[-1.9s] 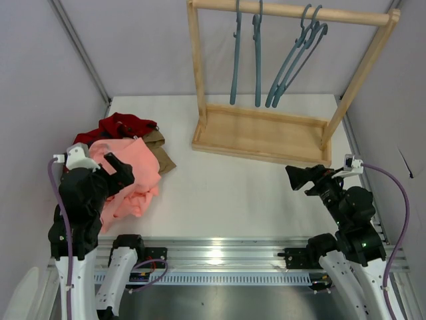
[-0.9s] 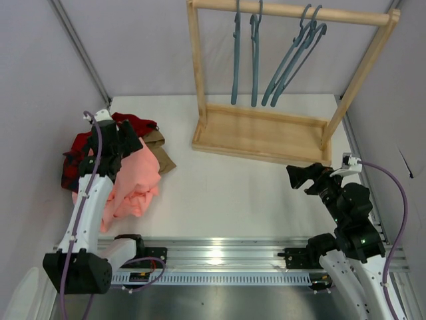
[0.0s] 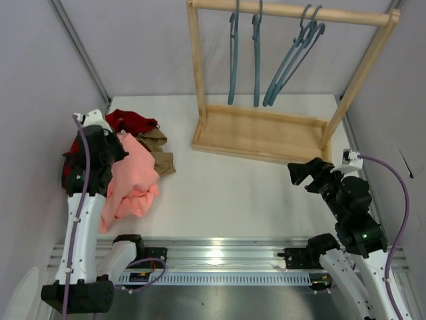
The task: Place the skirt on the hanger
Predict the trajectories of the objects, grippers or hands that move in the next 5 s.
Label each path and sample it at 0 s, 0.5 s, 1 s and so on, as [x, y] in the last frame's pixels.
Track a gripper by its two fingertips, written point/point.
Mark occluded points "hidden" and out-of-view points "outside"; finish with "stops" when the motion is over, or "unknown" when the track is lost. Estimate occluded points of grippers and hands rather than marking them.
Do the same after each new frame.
pink skirt: [125, 179] [130, 166] [119, 145] [184, 157] [207, 191] [221, 203] [221, 203] [222, 204] [236, 205] [245, 214] [246, 217]
brown garment: [149, 154] [158, 144] [165, 147] [180, 151] [189, 157] [190, 158] [190, 158] [190, 158] [190, 160] [195, 165] [179, 146]
white basket with red and plaid clothes: [112, 159] [121, 159] [129, 166] stops
robot's left gripper: [120, 144]/[120, 144] [105, 111]/[105, 111] [89, 78]/[89, 78] [207, 83]/[207, 83] [244, 171]/[244, 171] [184, 132]/[210, 130] [155, 136]/[176, 127] [154, 140]/[174, 131] [155, 141]/[176, 134] [169, 148]/[190, 147] [173, 145]/[173, 145]
robot's right gripper: [290, 163]/[310, 168] [303, 162]/[322, 172] [284, 165]/[302, 171] [297, 166]/[317, 177] [305, 168]/[325, 181] [285, 172]/[304, 181] [203, 174]/[224, 170] [213, 175]/[221, 174] [249, 174]/[249, 174] [293, 195]/[293, 195] [290, 195]/[290, 195]

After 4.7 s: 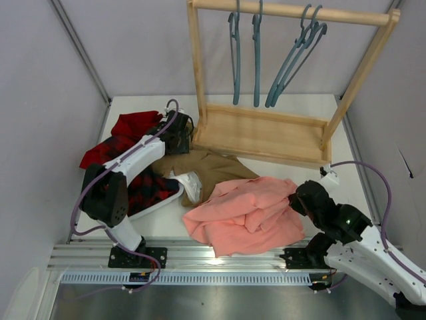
brown garment: [197, 167] [167, 132] [122, 120] [115, 160] [132, 174] [133, 170] [134, 173] [129, 171] [122, 167] [108, 164] [97, 162]
white basket with red and plaid clothes: [130, 168] [130, 168] [130, 168] [130, 168] [130, 168] [130, 168] [130, 168] [130, 168] [130, 168] [118, 166] [108, 165]
robot's left gripper: [171, 151]/[183, 150] [161, 118]/[161, 118] [55, 54]/[55, 54] [86, 111]/[86, 111] [122, 135]/[122, 135] [109, 99]/[109, 99] [111, 140]/[134, 129] [162, 152]/[188, 149] [173, 178]/[196, 179] [153, 193]/[173, 189] [128, 197]/[145, 188]
robot's right gripper: [291, 196]/[291, 196] [289, 195]/[289, 195] [287, 193]/[287, 193] [282, 193]/[282, 193] [275, 191]/[275, 191] [273, 191]/[273, 191] [271, 192]/[271, 192] [273, 193]/[273, 193] stops

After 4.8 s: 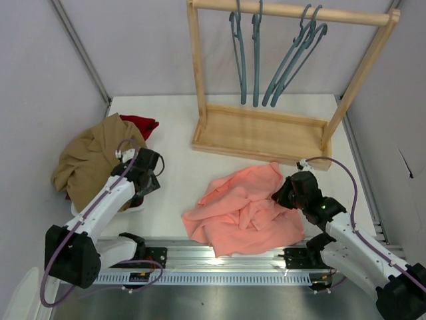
pink skirt: [245, 212] [242, 212] [239, 211] [235, 208] [220, 199] [220, 199] [220, 199] [219, 199] [216, 199] [211, 200] [210, 201]
white basket with red and plaid clothes: [109, 165] [106, 165] [103, 164] stops
robot's left gripper: [132, 197]/[149, 189] [120, 193]/[138, 182] [149, 159]/[172, 157] [193, 173]/[215, 180] [199, 179]/[219, 187] [208, 182]/[228, 190] [213, 182]/[230, 193] [216, 182]/[219, 185] [207, 149]/[208, 150] [194, 157]/[195, 157] [190, 161]/[191, 161]
robot's right gripper: [273, 196]/[273, 196] [269, 194]/[269, 194] [251, 165]/[251, 165] [216, 152]/[216, 152] [206, 144]/[209, 145] [230, 146]/[247, 146] [263, 177]/[281, 182] [265, 180]/[282, 188] [260, 179]/[275, 186] [256, 167]/[271, 174] [252, 169]/[267, 175]

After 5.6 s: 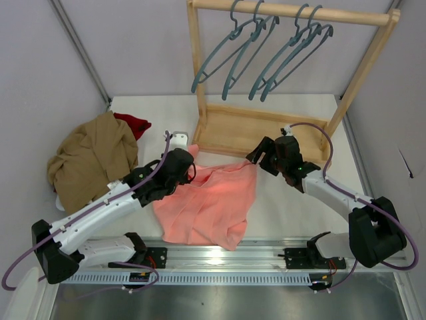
pink skirt: [206, 202] [206, 202] [205, 203] [215, 174] [226, 147] [228, 182] stops
robot's left gripper: [182, 169]/[183, 169] [182, 169]/[184, 169] [182, 169]/[183, 169] [180, 160]/[181, 160] [187, 135]/[188, 135] [191, 182]/[192, 182] [196, 185]/[206, 187] [207, 157]/[228, 166] [241, 165]/[252, 172] [249, 166]/[257, 172] [251, 165]/[255, 168]
robot's right gripper: [247, 156]/[261, 164] [247, 160]/[259, 168] [248, 164]/[256, 170] [252, 153]/[252, 153] [262, 111]/[262, 111] [264, 179]/[264, 179] [258, 177]/[258, 177] [257, 173]/[257, 173] stops

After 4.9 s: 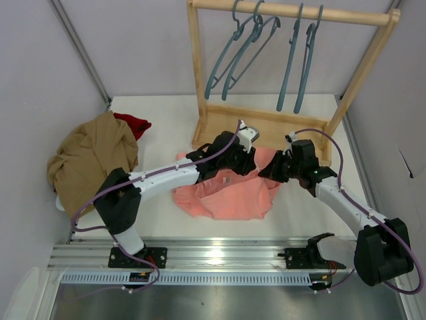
robot's left gripper: [250, 164]/[255, 167] [254, 167]/[254, 167] [253, 167]/[253, 167] [242, 177]/[242, 177] [237, 181]/[237, 181] [233, 179]/[234, 179] [226, 170]/[231, 173] [225, 130]/[239, 141] [271, 60]/[291, 71] [281, 74]/[301, 80] [221, 51]/[244, 55]
robot's right gripper: [260, 174]/[260, 174] [261, 175]/[261, 175] [262, 167]/[272, 167] [259, 164]/[266, 163] [250, 164]/[255, 162] [251, 167]/[254, 165] [252, 171]/[260, 167] [258, 173]/[274, 171] [274, 168]/[293, 175] [278, 168]/[298, 176] [279, 168]/[299, 176]

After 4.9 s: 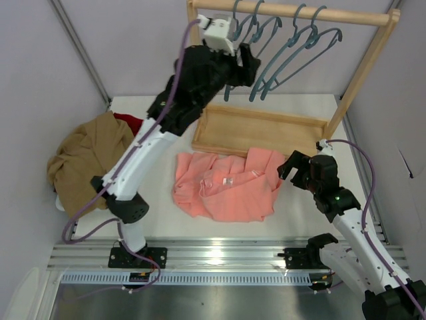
blue-grey hanger: [232, 49] [230, 49] [230, 50] [230, 51] [231, 51] [234, 51] [233, 51] [232, 50] [232, 48] [224, 58] [205, 79]
robot's left gripper: [236, 56]/[258, 60] [180, 46]/[202, 50] [200, 63]/[217, 69] [203, 58]/[221, 64] [218, 53]/[239, 60] [213, 51]/[232, 55] [216, 54]/[233, 58] [223, 55]/[234, 59] [224, 64]/[231, 66] [222, 60]/[224, 61] [198, 76]/[200, 76]

